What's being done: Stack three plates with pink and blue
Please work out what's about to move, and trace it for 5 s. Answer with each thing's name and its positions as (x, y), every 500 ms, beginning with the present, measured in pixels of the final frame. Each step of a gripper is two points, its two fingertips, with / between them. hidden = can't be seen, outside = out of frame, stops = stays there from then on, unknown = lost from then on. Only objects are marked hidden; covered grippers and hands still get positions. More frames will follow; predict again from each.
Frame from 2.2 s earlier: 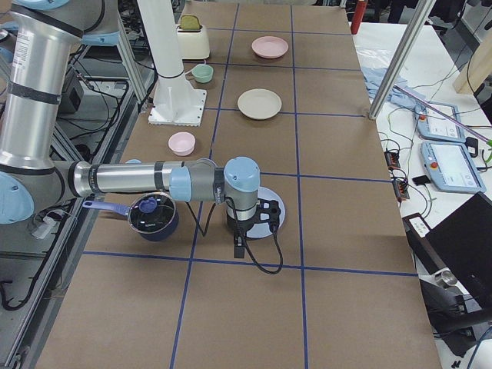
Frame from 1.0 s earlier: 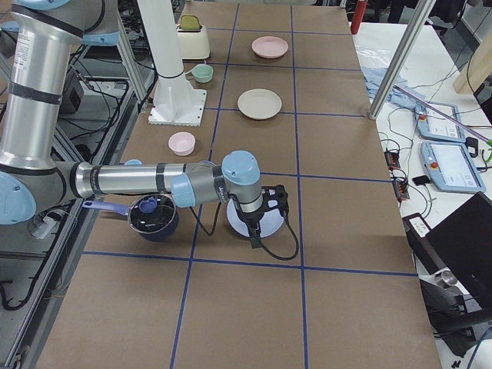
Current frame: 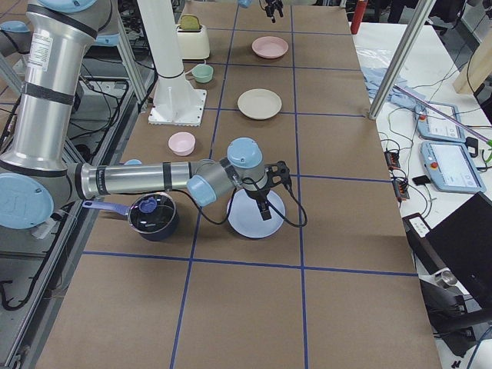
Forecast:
pink plate: (270, 47) (270, 47) (269, 47) (267, 49) (265, 50) (263, 57) (260, 69) (256, 92) (256, 98) (258, 99) (259, 102)
robot's left gripper: (279, 23)/(272, 28) (278, 35)/(273, 40) (276, 41)/(272, 46) (274, 45)/(274, 46) (272, 46)/(272, 46) (274, 42)/(273, 42) (267, 59)/(267, 59) (259, 85)/(259, 85) (261, 88)/(260, 88) (263, 88)/(263, 89) (271, 75)/(267, 80)

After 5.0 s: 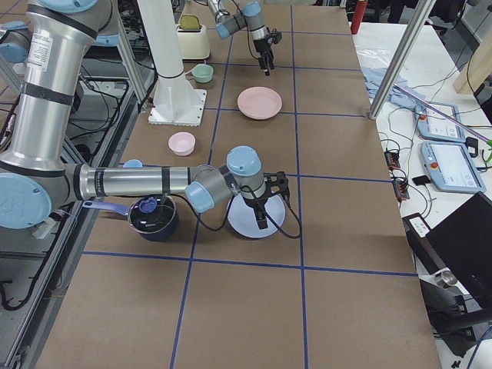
blue plate: (256, 212) (256, 212) (256, 212) (254, 210) (252, 206) (261, 187) (270, 167) (278, 148) (274, 127) (270, 106) (266, 97)
robot's left gripper: (271, 74)/(267, 79) (277, 56)/(269, 63) (277, 54)/(269, 61) (277, 55)/(269, 61) (277, 55)/(269, 61) (277, 54)/(269, 61) (277, 54)/(269, 60) (287, 37)/(278, 45) (299, 6)/(289, 14) outside/(285, 5) outside/(284, 4)
robot's right gripper: (260, 202)/(265, 225) (254, 215)/(257, 237) (247, 225)/(250, 247) (251, 233)/(253, 247) (256, 231)/(257, 234) (262, 214)/(262, 215) (266, 197)/(267, 198) (279, 166)/(279, 167) (283, 133)/(283, 134) (271, 110)/(271, 111) (261, 108)/(261, 108)

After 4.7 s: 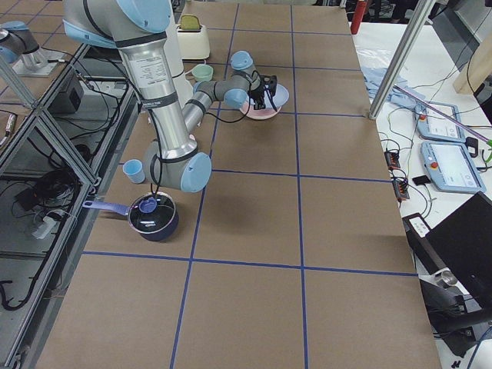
blue plate: (268, 96) (264, 99) (260, 101) stops
robot's left gripper: outside/(284, 4) outside/(284, 4) outside/(284, 4) outside/(281, 5) (274, 3)/(269, 8) outside/(267, 5) stops
robot's right gripper: (265, 108)/(264, 108) (258, 109)/(258, 110) (258, 108)/(257, 115) (270, 105)/(267, 119) (302, 128)/(304, 145) (316, 185)/(322, 207) (286, 233)/(288, 260) (271, 244)/(272, 272) stops

